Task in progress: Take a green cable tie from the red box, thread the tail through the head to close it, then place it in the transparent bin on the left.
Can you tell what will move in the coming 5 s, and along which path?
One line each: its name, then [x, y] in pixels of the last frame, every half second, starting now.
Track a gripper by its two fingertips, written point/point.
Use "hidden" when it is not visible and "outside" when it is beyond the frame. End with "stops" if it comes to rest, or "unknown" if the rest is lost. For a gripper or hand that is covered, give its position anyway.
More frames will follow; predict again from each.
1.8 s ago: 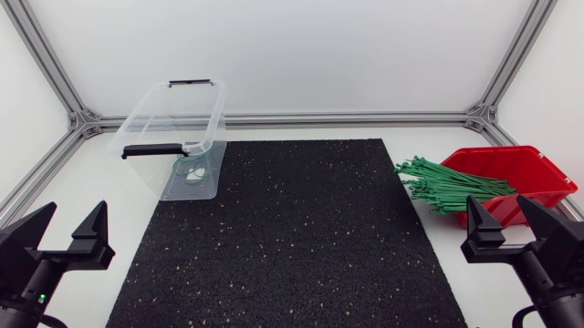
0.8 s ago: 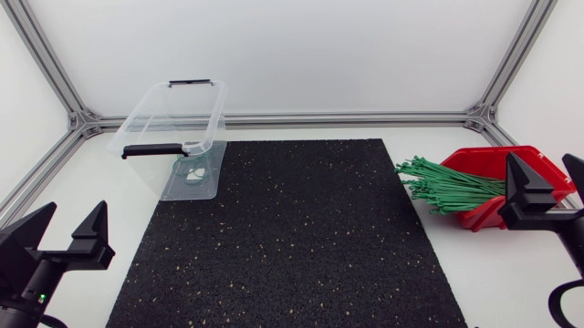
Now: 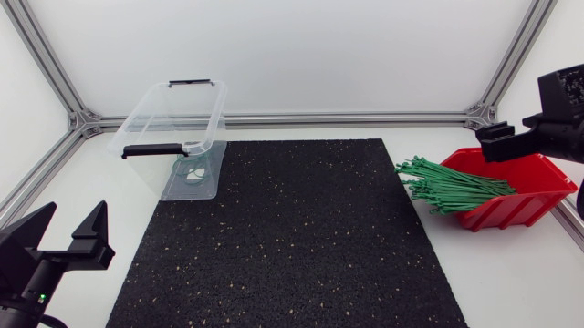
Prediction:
robot's right gripper: [471, 136]/[523, 122] [451, 162]/[481, 134] [446, 191]/[453, 155] [450, 204]/[449, 185] [447, 223]/[446, 213] [450, 216]/[449, 206] [448, 222]/[447, 212] [441, 224]/[440, 214] [443, 225]/[442, 215] [450, 226]/[449, 217] [450, 226]/[449, 219]

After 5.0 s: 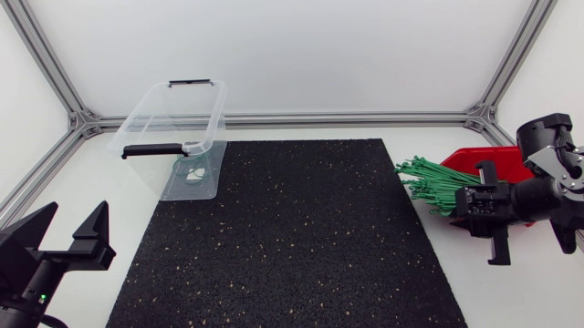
green cable tie: [480, 204] [484, 194] [488, 183] [492, 173] [474, 144] [419, 133] [345, 145] [277, 158] [236, 178] [251, 209] [305, 253]
robot's right gripper: [450, 226]/[449, 219] [452, 221]/[451, 219] [458, 205]/[458, 205] [463, 158]/[463, 158] [450, 95]/[450, 95] [428, 36]/[428, 36] [322, 88]/[322, 88] [257, 103]/[257, 102] [205, 116]/[207, 115] [228, 155]/[230, 154] [287, 192]/[288, 190]

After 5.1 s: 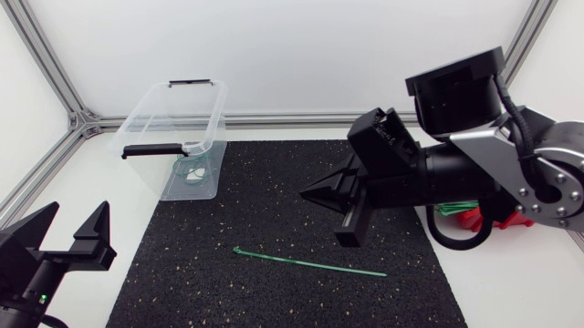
green cable tie: [309, 263] [309, 263] [309, 263] [309, 263] [309, 263] [309, 263] [309, 263] [308, 264] [307, 267] [310, 284] [310, 273]
robot's left gripper: [60, 204]/[113, 203] [62, 204]/[115, 204] [74, 202]/[126, 206] [81, 202]/[131, 209] [103, 214]/[149, 223] [106, 213]/[153, 225] [106, 213]/[153, 225] [105, 212]/[152, 223] stops
robot's right gripper: [297, 196]/[298, 194] [320, 222]/[326, 207] [319, 253]/[324, 225] [322, 262]/[325, 231] [308, 275]/[309, 245] [264, 274]/[267, 247] [261, 273]/[263, 253] [263, 271]/[263, 261] [263, 273]/[263, 272] [266, 291]/[266, 290] [267, 275]/[267, 274]

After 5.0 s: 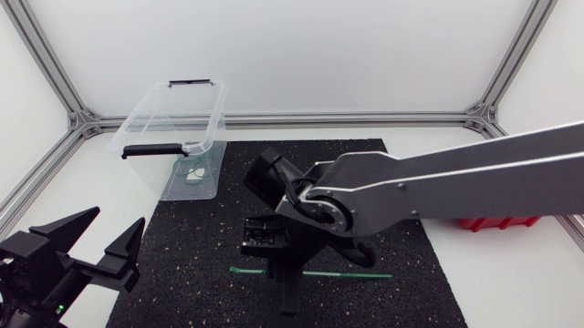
green cable tie: [310, 273] [318, 226] [327, 201] [330, 176] [319, 163] [311, 160] [305, 159] [303, 159] [297, 159] [293, 159] [291, 159]
robot's left gripper: [101, 209]/[149, 220] [122, 214]/[164, 225] [149, 174]/[185, 183] [204, 150]/[232, 149] [236, 119]/[263, 106] [242, 119]/[266, 106] [248, 115]/[267, 103] [251, 116]/[267, 106] [253, 117]/[264, 109] stops
robot's right gripper: [267, 275]/[267, 274] [277, 219]/[277, 218] [289, 184]/[289, 183] [298, 156]/[298, 156] [286, 128]/[287, 128] [279, 129]/[280, 128] [274, 127]/[274, 127] [270, 126]/[270, 126] [263, 127]/[264, 126] [259, 128]/[259, 128] [258, 126]/[259, 125]

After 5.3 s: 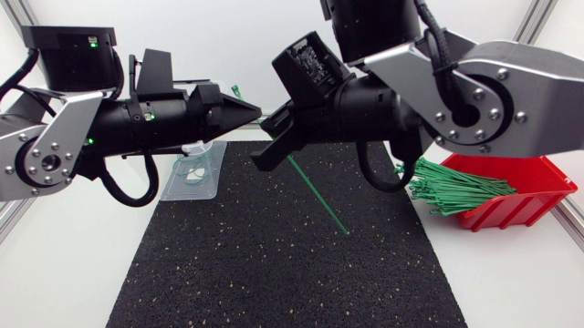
green cable tie: [290, 159] [289, 159] [285, 160] [278, 162] [271, 164] [277, 168] [284, 169] [282, 168] [280, 164] stops
robot's right gripper: [259, 127]/[260, 126] [258, 126]/[258, 126] [254, 136]/[261, 131] [273, 121]/[285, 112] [262, 153]/[273, 143] [264, 156]/[276, 146] [261, 161]/[275, 146] [258, 158]/[265, 151] [260, 151]/[261, 151] stops

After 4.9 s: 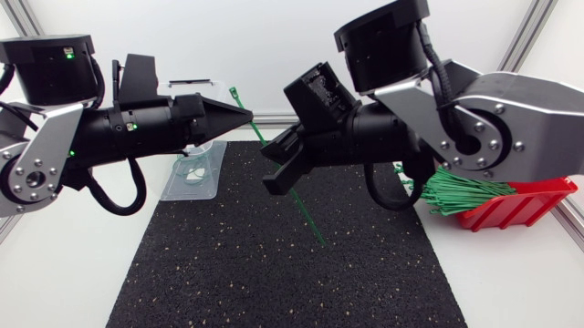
green cable tie: [277, 167] [276, 169] [277, 169] [275, 171] [263, 175] [258, 174] [257, 178] [258, 187] [266, 161] [285, 152] [308, 150]
robot's left gripper: [251, 119]/[254, 117] [247, 112]/[249, 111] [247, 112]/[249, 110] [247, 112]/[248, 111] [248, 114]/[248, 114] [247, 113]/[247, 113] [240, 114]/[240, 114] [239, 123]/[239, 123] [261, 118]/[261, 118] [299, 116]/[299, 116] [316, 128]/[316, 128]
robot's right gripper: [259, 152]/[260, 151] [257, 156]/[258, 155] [259, 155]/[259, 154] [259, 155]/[260, 155] [246, 166]/[246, 165] [241, 171]/[250, 163] [271, 172]/[290, 153] [310, 177]/[327, 165] [309, 164]/[328, 168] [309, 171]/[327, 181] [305, 172]/[323, 184]

